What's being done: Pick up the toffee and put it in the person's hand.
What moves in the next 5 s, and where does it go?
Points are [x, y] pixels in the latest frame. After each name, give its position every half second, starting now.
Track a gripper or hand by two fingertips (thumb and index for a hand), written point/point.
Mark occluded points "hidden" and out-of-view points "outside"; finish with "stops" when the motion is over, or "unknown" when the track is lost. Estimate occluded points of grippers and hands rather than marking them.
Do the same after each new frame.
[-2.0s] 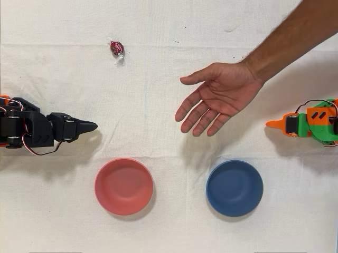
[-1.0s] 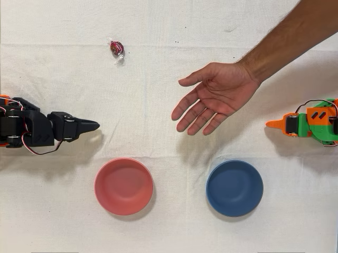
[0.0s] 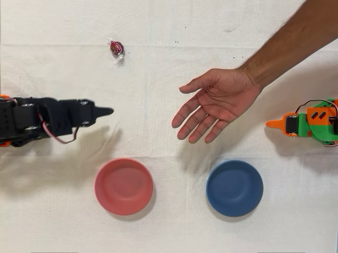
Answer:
red wrapped toffee: [117, 49] [117, 49] [117, 49] [117, 49] [117, 48] [118, 47] [118, 45] [120, 43] [121, 42] [134, 52] [149, 66]
person's hand: [180, 89]/[174, 125] [177, 86]/[171, 122] [174, 82]/[168, 119] [175, 78]/[170, 115] [175, 77]/[169, 114] [172, 77]/[167, 114] [171, 77]/[166, 115] [173, 78]/[168, 115] stops
gripper: [103, 110]/[112, 110] [115, 86]/[125, 83] [121, 70]/[132, 66] [115, 55]/[128, 49] [113, 53]/[126, 46] [113, 49]/[126, 43] [113, 51]/[126, 46] [116, 48]/[126, 45] [119, 46]/[128, 42] [131, 46]/[140, 42] [147, 66]/[156, 64]

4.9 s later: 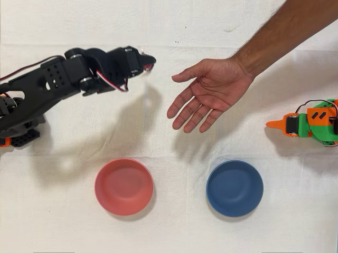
red wrapped toffee: [146, 62] [162, 82] [173, 86] [186, 94] [199, 95] [201, 95] [211, 101] hidden hidden hidden hidden
person's hand: [173, 78]/[169, 116] [173, 75]/[170, 117] [171, 71]/[170, 118] [169, 69]/[167, 119] [167, 68]/[165, 118] [166, 66]/[164, 116] [167, 69]/[166, 118] outside outside outside outside
gripper: [144, 62]/[153, 60] [160, 81]/[170, 80] [172, 87]/[181, 87] [187, 94]/[196, 95] [200, 96]/[208, 97] [202, 96]/[210, 97] [202, 96]/[212, 97] [187, 98]/[197, 99] [142, 108]/[144, 108] [107, 122]/[110, 123] [94, 126]/[96, 127]

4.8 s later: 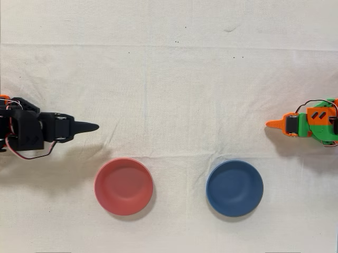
gripper: [96, 125]/[99, 126] [91, 125]/[93, 126] [90, 124]/[92, 125] [89, 124]/[91, 124] [87, 123]/[88, 124] stops

